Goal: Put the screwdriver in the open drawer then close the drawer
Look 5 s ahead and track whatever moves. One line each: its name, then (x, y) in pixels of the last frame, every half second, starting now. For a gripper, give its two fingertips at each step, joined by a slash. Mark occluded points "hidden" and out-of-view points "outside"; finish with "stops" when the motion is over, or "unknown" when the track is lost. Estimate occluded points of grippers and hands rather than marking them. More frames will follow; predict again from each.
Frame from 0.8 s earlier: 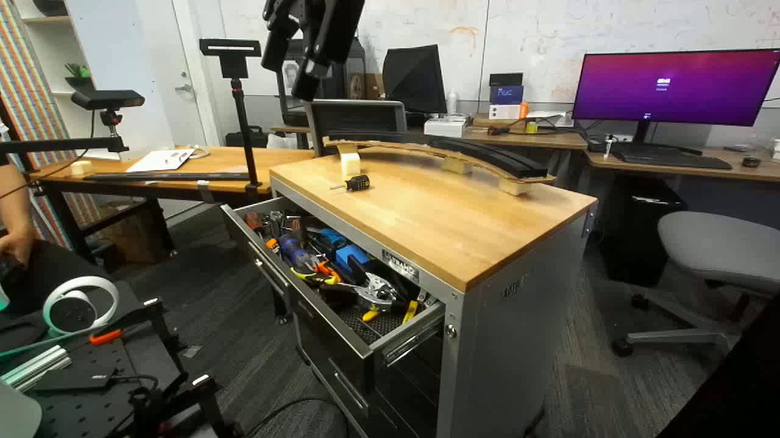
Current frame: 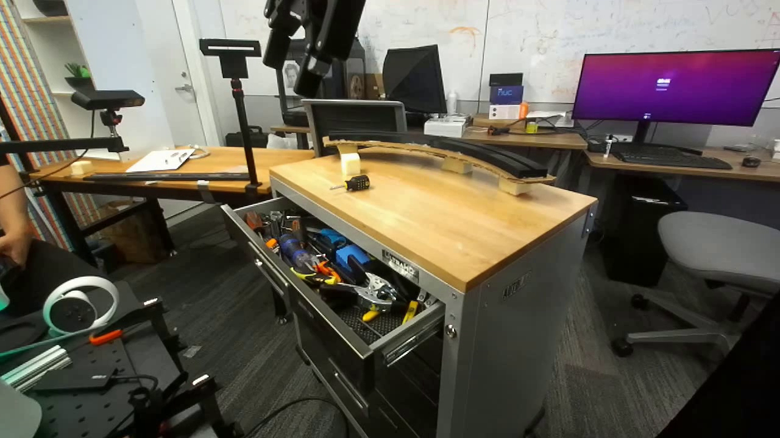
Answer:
gripper: (303, 97)/(272, 71) (303, 97)/(272, 71) (234, 164)/(211, 130) (202, 199)/(188, 161) (194, 206)/(180, 169) (219, 188)/(204, 152) (300, 119)/(279, 85) (306, 134)/(286, 102) (331, 166)/(307, 147) (362, 175)/(337, 160) (377, 186)/(354, 173)

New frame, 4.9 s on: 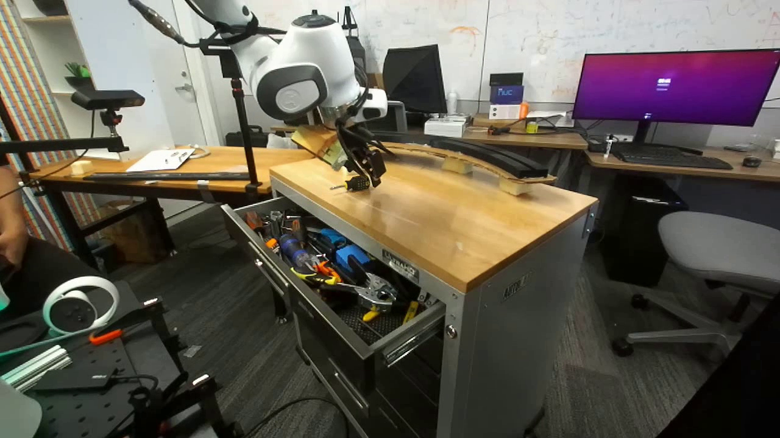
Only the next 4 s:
black-handled screwdriver: (355, 184) (334, 190) (314, 195) (295, 202) (289, 224) (289, 226) hidden hidden hidden
black metal tool drawer: (324, 273) (324, 273) (324, 273) (324, 273) (324, 273) (324, 273) (335, 270) (351, 267) (363, 265)
gripper: (376, 185)/(352, 171) (369, 187)/(359, 181) (318, 192)/(307, 185) (301, 195)/(285, 186) (289, 223)/(260, 204) (254, 265)/(239, 247) (267, 264)/(265, 262) (298, 250)/(296, 249) (320, 238)/(318, 236)

